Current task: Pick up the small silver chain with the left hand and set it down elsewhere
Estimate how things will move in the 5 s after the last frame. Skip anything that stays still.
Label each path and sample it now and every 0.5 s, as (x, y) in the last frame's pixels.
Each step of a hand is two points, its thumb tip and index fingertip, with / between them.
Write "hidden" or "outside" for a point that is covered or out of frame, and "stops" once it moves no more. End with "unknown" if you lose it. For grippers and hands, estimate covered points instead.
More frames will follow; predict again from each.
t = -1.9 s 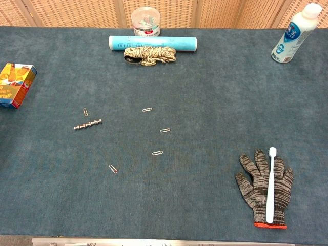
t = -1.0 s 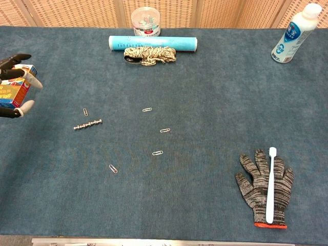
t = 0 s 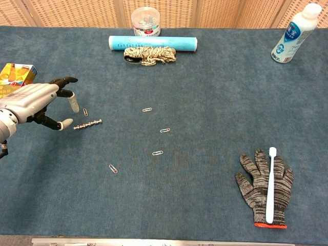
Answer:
white and black left robot hand: (73, 120)/(77, 112) (78, 125)/(81, 114) (85, 128)/(85, 117) (89, 129)/(89, 119) (88, 130)/(89, 121) (87, 128)/(88, 119) (84, 125)/(83, 115) (82, 126)/(82, 117) (82, 128)/(81, 119) (81, 127)/(80, 120) (80, 126)/(79, 120)

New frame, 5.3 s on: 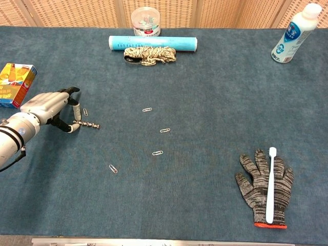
small silver beaded chain: (87, 124) (86, 124) (86, 120) (86, 115) (85, 109) (80, 108) (74, 110) (86, 101) (101, 96) (113, 98) (122, 101)
silver paper clip: (86, 112) (86, 112) (86, 112) (86, 112) (86, 112) (84, 112) (83, 112) (95, 103) (109, 98) (121, 101) (128, 104)
white and black left robot hand: (79, 125)/(78, 120) (78, 125)/(77, 121) (77, 121)/(75, 118) (77, 117)/(74, 113) (77, 110)/(73, 107) (72, 111)/(68, 107) (66, 113)/(62, 109) (78, 104)/(74, 100) (93, 98)/(90, 94) (106, 100)/(103, 96) (116, 103)/(112, 99)

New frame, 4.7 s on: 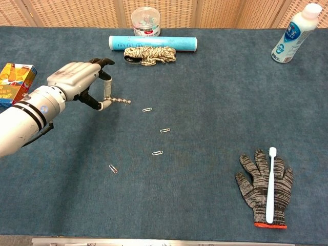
small silver beaded chain: (117, 100) (124, 102) (130, 106) (136, 107) (137, 107) (140, 114) (146, 123) (153, 130) (152, 129) (147, 131) (145, 141)
silver paper clip: (125, 103) (130, 105) (136, 108) (142, 109) (143, 110) (146, 116) (151, 125) (158, 131) (157, 131) (152, 131) (151, 142)
silver paper clip: (147, 110) (147, 110) (147, 110) (147, 109) (148, 108) (151, 114) (157, 123) (165, 130) (164, 129) (159, 130) (158, 140)
silver paper clip: (165, 130) (165, 130) (165, 130) (165, 130) (165, 130) (165, 130) (165, 130) (165, 130) (166, 128) (161, 128) (160, 139)
white and black left robot hand: (111, 101)/(107, 97) (119, 104)/(116, 100) (126, 108)/(123, 103) (132, 109)/(128, 105) (133, 110)/(129, 105) (135, 117)/(131, 112) (141, 126)/(136, 121) (148, 133)/(144, 128) (148, 132)/(143, 127) (141, 134)/(137, 129) (139, 145)/(135, 140)

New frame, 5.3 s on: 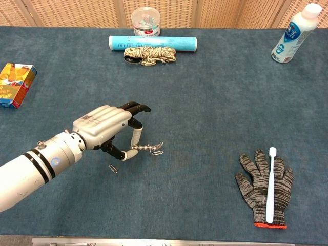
small silver beaded chain: (143, 148) (143, 152) (143, 153) (138, 152) (126, 152) (115, 156) (106, 160) (97, 162) (96, 163) (96, 153) (98, 140)
silver paper clip: (150, 148) (149, 153) (148, 153) (143, 152) (132, 152) (122, 156) (113, 160) (104, 162) (104, 163) (104, 152) (105, 139)
silver paper clip: (157, 147) (157, 151) (158, 152) (153, 150) (141, 150) (131, 154) (122, 158) (114, 159) (114, 159) (114, 149) (114, 141)
silver paper clip: (159, 146) (159, 150) (159, 151) (154, 149) (143, 149) (132, 153) (124, 157) (116, 157) (115, 158) (115, 148) (115, 141)
silver paper clip: (157, 153) (158, 153) (159, 152) (154, 150) (142, 150) (132, 154) (123, 158) (115, 158) (114, 159) (114, 149) (114, 141)
silver paper clip: (113, 169) (113, 169) (113, 169) (113, 169) (113, 169) (113, 169) (113, 169) (113, 169) (112, 166) (113, 153) (114, 141)
white and black left robot hand: (137, 151)/(133, 146) (137, 156)/(133, 150) (137, 157)/(133, 151) (131, 156)/(127, 150) (119, 156)/(115, 151) (108, 160)/(104, 155) (98, 164)/(94, 159) (89, 166)/(85, 161) (89, 167)/(84, 162) (88, 157)/(84, 152) (87, 138)/(88, 131)

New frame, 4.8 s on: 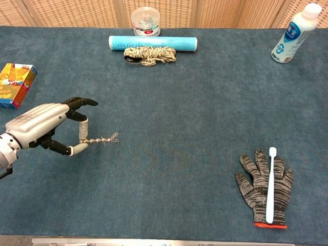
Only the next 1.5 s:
silver paper clip: (113, 137) (114, 144) (111, 146) (111, 146)
silver paper clip: (114, 136) (115, 145) (111, 147) (111, 147)
silver paper clip: (114, 137) (114, 145) (111, 147) (111, 147)
white and black left robot hand: (88, 145)/(83, 139) (85, 131)/(91, 118) (62, 117)/(67, 82) (2, 103)/(0, 69)

